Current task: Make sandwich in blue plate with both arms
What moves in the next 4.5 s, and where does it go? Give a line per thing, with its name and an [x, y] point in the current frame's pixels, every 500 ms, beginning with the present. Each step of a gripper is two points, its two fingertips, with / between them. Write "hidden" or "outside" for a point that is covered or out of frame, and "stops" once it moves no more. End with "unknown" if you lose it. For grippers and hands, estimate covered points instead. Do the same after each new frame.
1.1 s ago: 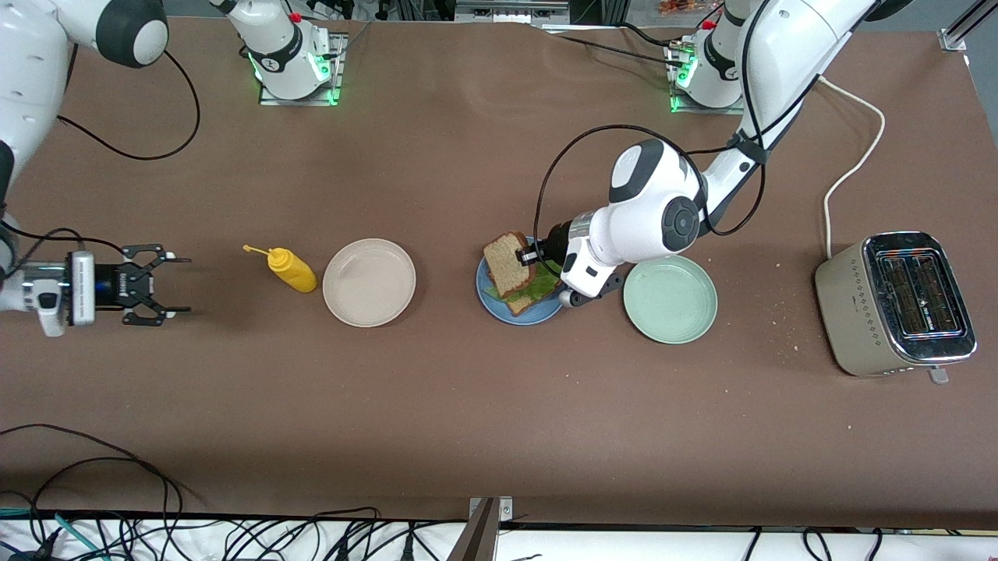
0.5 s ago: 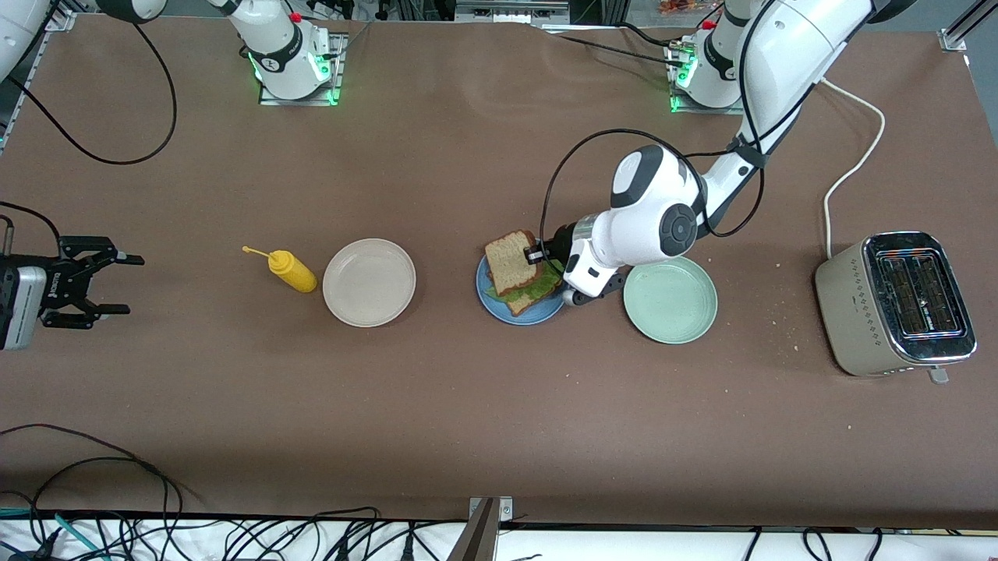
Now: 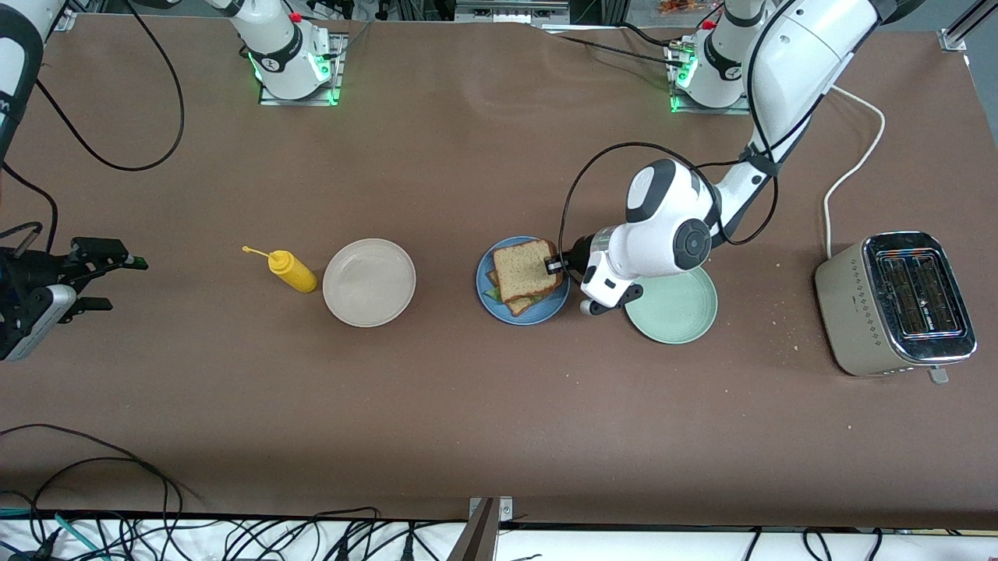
robot's left gripper: [546, 262]/[549, 261] [545, 259]/[548, 258] [542, 262]/[555, 258] [542, 265]/[572, 257] [591, 264]/[630, 251] [709, 261]/[755, 244] [797, 257]/[854, 245] [822, 252]/[875, 240] [819, 251]/[872, 240] [807, 244]/[864, 232]
robot's right gripper: [111, 302]/[144, 265] [99, 273]/[151, 251] [118, 236]/[171, 236] [78, 191]/[135, 194] [90, 188]/[149, 189] [81, 196]/[140, 198] stops

